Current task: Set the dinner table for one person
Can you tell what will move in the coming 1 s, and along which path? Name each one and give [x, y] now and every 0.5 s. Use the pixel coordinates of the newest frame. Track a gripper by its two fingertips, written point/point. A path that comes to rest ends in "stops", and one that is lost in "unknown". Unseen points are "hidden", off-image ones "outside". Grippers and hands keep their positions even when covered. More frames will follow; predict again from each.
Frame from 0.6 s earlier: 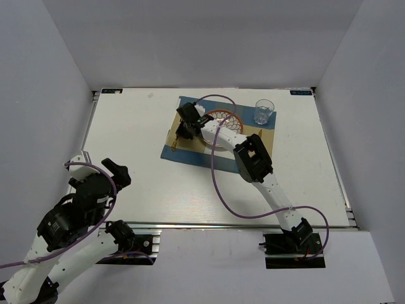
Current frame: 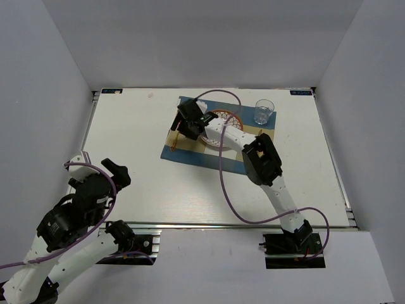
robot's right gripper: [172, 129]/[186, 135] [230, 136]/[250, 138] [281, 168]/[304, 171]

